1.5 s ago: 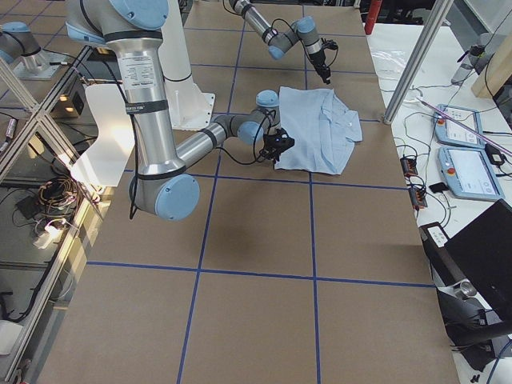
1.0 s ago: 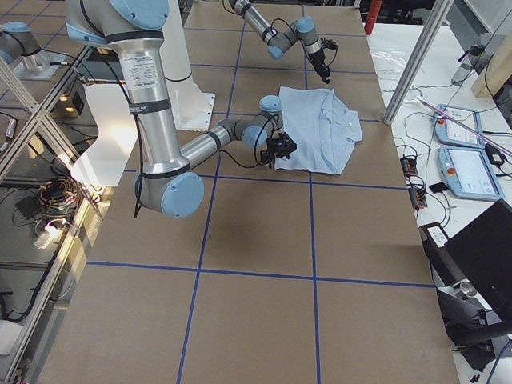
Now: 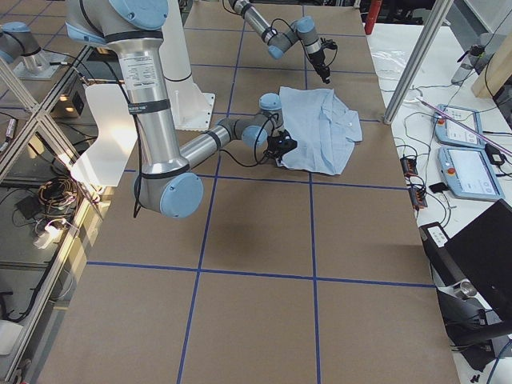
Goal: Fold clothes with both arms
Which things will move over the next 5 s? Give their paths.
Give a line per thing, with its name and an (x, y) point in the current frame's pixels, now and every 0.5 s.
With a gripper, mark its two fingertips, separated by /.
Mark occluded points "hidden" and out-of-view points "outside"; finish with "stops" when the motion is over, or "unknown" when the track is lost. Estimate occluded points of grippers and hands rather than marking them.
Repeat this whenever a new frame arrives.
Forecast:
light blue shirt: (316, 130) (297, 137) (277, 143) (265, 145) (254, 147) (243, 148) (241, 149) (249, 145) (260, 139) (272, 133) (283, 127)
robot's left gripper: (326, 82)/(328, 83) (326, 82)/(328, 83) (320, 80)/(322, 81) (295, 79)/(298, 80) (267, 90)/(273, 93) (255, 97)/(262, 101) (257, 100)/(263, 104) (260, 102)/(265, 105) (269, 101)/(269, 101) (309, 94)/(309, 94) (338, 94)/(338, 94)
robot's right gripper: (282, 162)/(280, 163) (275, 160)/(275, 160) (231, 151)/(231, 151) (186, 142)/(184, 143) (216, 140)/(202, 145) (271, 132)/(256, 144) (284, 136)/(269, 148) stops

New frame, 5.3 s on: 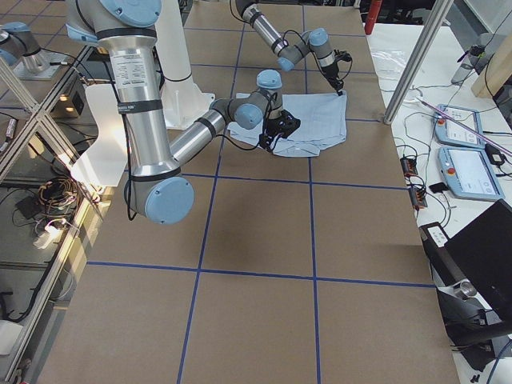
robot's left gripper: (341, 95)/(341, 96) (336, 93)/(340, 95) (325, 86)/(329, 89) (312, 74)/(314, 75) (296, 58)/(298, 60) (287, 51)/(289, 52) stops
robot's right gripper: (283, 138)/(269, 151) (281, 131)/(268, 143) (281, 122)/(268, 135) (273, 118)/(261, 131) (267, 115)/(254, 127) (260, 114)/(246, 125) (252, 115)/(236, 125) (246, 122)/(231, 131) (244, 124)/(228, 132) stops

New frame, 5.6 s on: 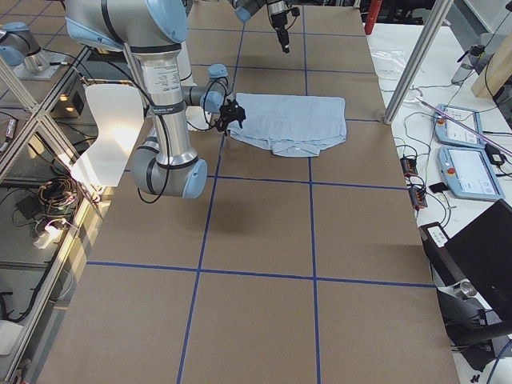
light blue shirt: (290, 123) (290, 123) (290, 123) (290, 123) (290, 123) (290, 123) (290, 123) (290, 123) (284, 123) (275, 122) (275, 124)
robot's left gripper: (285, 52)/(288, 53) (285, 52)/(288, 53) (285, 52)/(287, 53) (283, 55)/(285, 56) (262, 72)/(267, 73) (234, 88)/(239, 90) (234, 94)/(238, 96) (238, 97)/(242, 99) (240, 99)/(241, 100) (236, 88)/(236, 88) (230, 71)/(230, 71)
robot's right gripper: (241, 128)/(227, 136) (239, 130)/(227, 136) (237, 130)/(230, 134) (237, 129)/(237, 129) (236, 126)/(236, 126) (234, 127)/(234, 127) (234, 128)/(234, 128) (234, 127)/(234, 128) (234, 127)/(234, 127) (226, 123)/(226, 123) (215, 110)/(215, 110)

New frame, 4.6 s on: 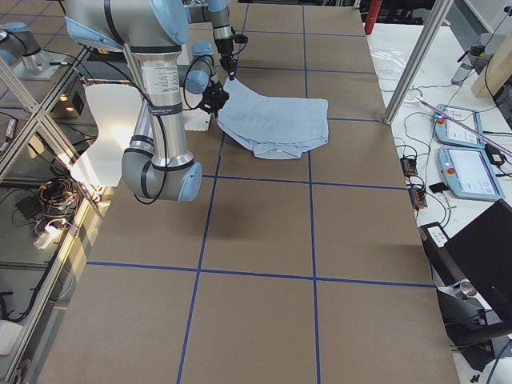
light blue shirt: (273, 122) (276, 124) (279, 126) (283, 126) (286, 125) (289, 125) stops
robot's left gripper: (233, 83)/(234, 83) (233, 69)/(233, 69) (269, 71)/(269, 71) (295, 86)/(295, 87) (311, 95)/(311, 95) (315, 98)/(315, 98) (320, 92)/(323, 93) (316, 80)/(319, 82) (301, 51)/(301, 54) (294, 22)/(290, 27) outside/(283, 5)
robot's right gripper: (219, 119)/(219, 119) (221, 109)/(221, 109) (259, 112)/(259, 113) (290, 124)/(290, 124) (311, 129)/(311, 129) (318, 134)/(318, 135) (334, 128)/(323, 136) (339, 135)/(327, 147) (336, 163)/(329, 180) (312, 203)/(312, 224) (294, 230)/(300, 255)

